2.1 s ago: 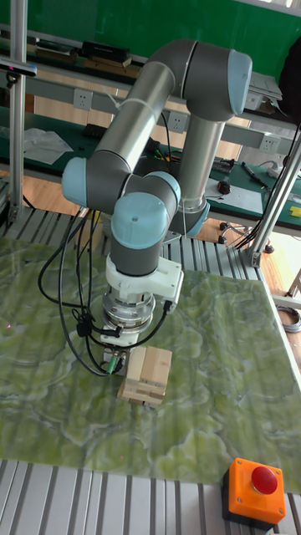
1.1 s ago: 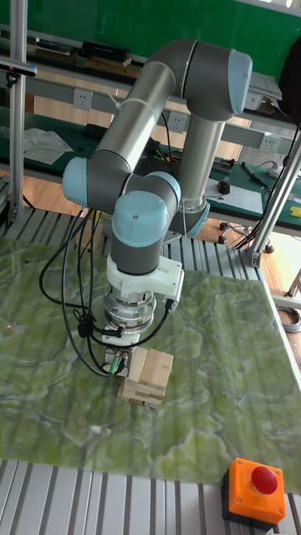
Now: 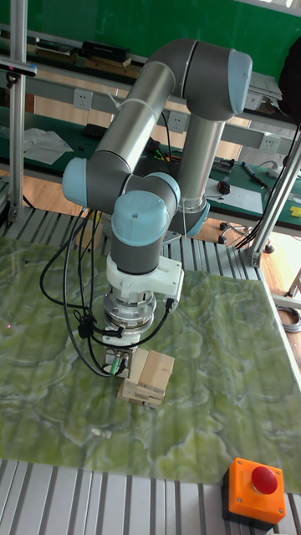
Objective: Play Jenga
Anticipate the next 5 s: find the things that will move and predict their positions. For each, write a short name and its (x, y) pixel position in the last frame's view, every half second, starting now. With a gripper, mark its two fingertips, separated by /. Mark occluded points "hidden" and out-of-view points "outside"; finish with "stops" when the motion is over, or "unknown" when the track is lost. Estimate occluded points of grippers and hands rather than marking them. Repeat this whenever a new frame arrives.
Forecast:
robot gripper: (124, 372)/(127, 360) (123, 372)/(125, 359) (121, 371)/(124, 359) (120, 371)/(123, 359) (119, 371)/(122, 359) (118, 370)/(120, 358) (117, 370)/(120, 358) (116, 370)/(119, 358) (115, 370)/(118, 358) stops

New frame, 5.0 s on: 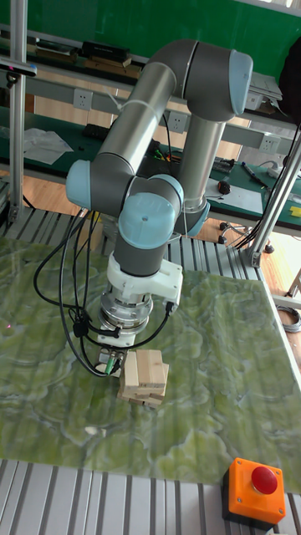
robot gripper: (113, 370)/(116, 357) (117, 370)/(120, 357) (120, 370)/(123, 357) (122, 370)/(126, 357) (121, 370)/(124, 358) (123, 371)/(126, 358) (125, 371)/(128, 359) (126, 369)/(129, 356) (126, 366)/(128, 354) (125, 364)/(128, 352) (124, 363)/(127, 351)

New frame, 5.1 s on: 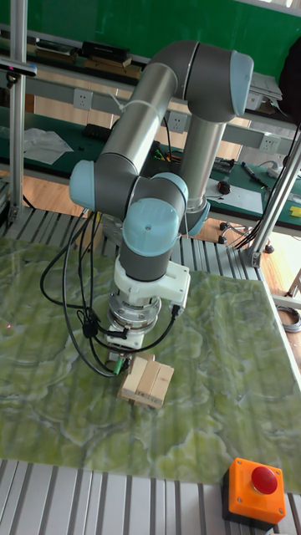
wooden Jenga block: (138, 359) (137, 355) (138, 350) (140, 345) (142, 340) (134, 335) (125, 331) (116, 326) (113, 341) (110, 359) (107, 373)
robot gripper: (124, 363)/(127, 351) (123, 359)/(126, 347) (124, 354)/(127, 342) (126, 349)/(129, 337) (128, 344)/(131, 332) (119, 338)/(122, 326) (110, 332)/(114, 320) (100, 326)/(105, 315) (96, 340)/(103, 329) (92, 357)/(100, 346) (88, 371)/(97, 361)

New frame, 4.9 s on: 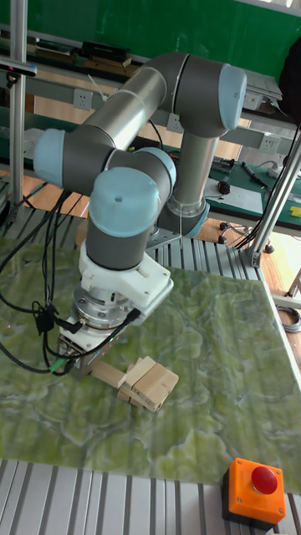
wooden Jenga block: (107, 373) (110, 364) (114, 352) (115, 349) (114, 353) (113, 356) (123, 360) (117, 363) (83, 364) (67, 366) (55, 368)
robot gripper: (88, 371)/(97, 361) (91, 362)/(101, 351) (95, 349)/(105, 340) (96, 346)/(107, 337) (95, 349)/(107, 340) (94, 352)/(107, 343) (104, 357)/(118, 348) (98, 360)/(114, 352) (65, 359)/(82, 352) (49, 362)/(65, 354) (37, 365)/(52, 356)

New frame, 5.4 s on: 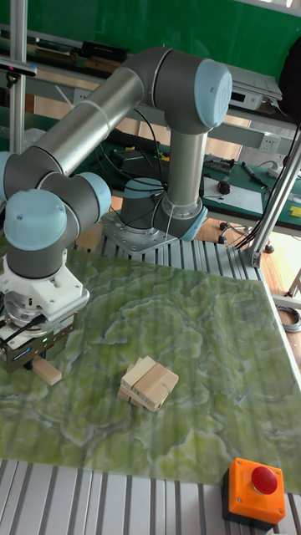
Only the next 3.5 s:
robot gripper: (28, 368)/(41, 358) (27, 368)/(41, 358) (26, 368)/(40, 358) (24, 368)/(43, 354) (21, 369)/(49, 349) (27, 374)/(60, 354) (39, 384)/(72, 367) (52, 395)/(80, 381)

